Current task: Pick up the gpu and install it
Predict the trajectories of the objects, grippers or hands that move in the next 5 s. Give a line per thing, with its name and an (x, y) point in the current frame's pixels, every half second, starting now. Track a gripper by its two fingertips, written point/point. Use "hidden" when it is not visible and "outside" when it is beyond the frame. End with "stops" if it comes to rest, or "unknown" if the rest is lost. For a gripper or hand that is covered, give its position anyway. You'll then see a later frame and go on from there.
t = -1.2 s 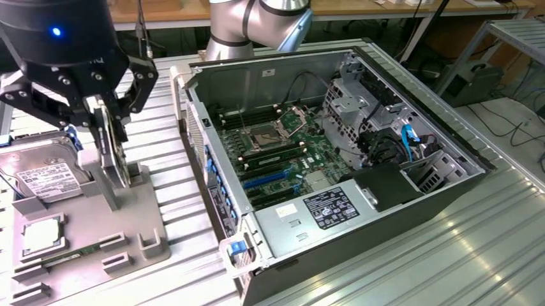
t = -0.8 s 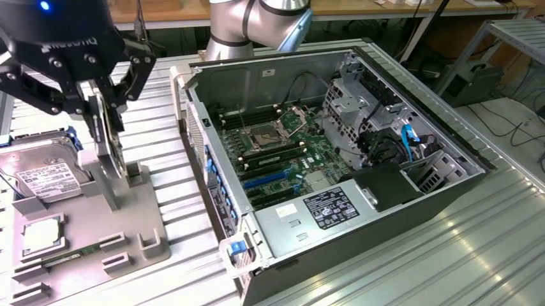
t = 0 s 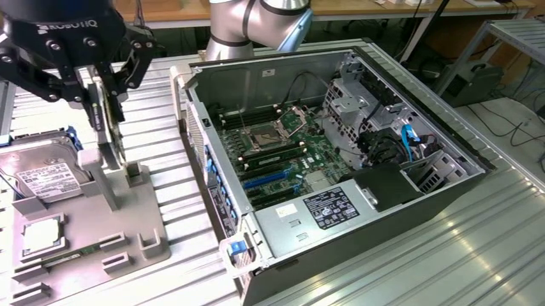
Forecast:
graphics card: (106, 122) (126, 117) (150, 114) (172, 111) (186, 109) (198, 108) (208, 107) (218, 106) (228, 105) (238, 104) (250, 103)
gripper: (115, 117)/(97, 121) (139, 114)/(122, 118) (160, 112)/(144, 116) (181, 110)/(165, 113) (192, 108)/(177, 111) (198, 108)/(184, 112) (205, 108)/(190, 112) (218, 106)/(204, 109) (230, 104)/(217, 107) (238, 104)/(225, 107) (252, 102)/(239, 105)

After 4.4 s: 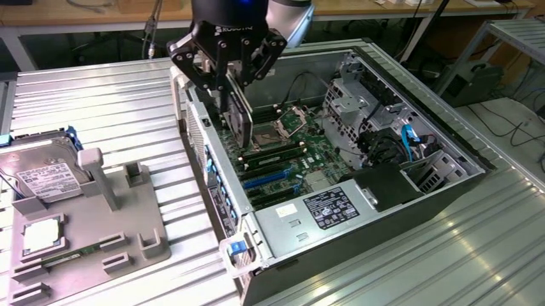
graphics card: (236, 105) (247, 103) (259, 101) (281, 98) (297, 96) (311, 94) (317, 93) (323, 93) (329, 92) stops
gripper: (237, 104)/(224, 107) (249, 103)/(236, 105) (265, 100)/(253, 103) (283, 98)/(271, 100) (296, 96)/(285, 99) (310, 95)/(299, 97) (321, 93)/(311, 95) (327, 92)/(317, 94) stops

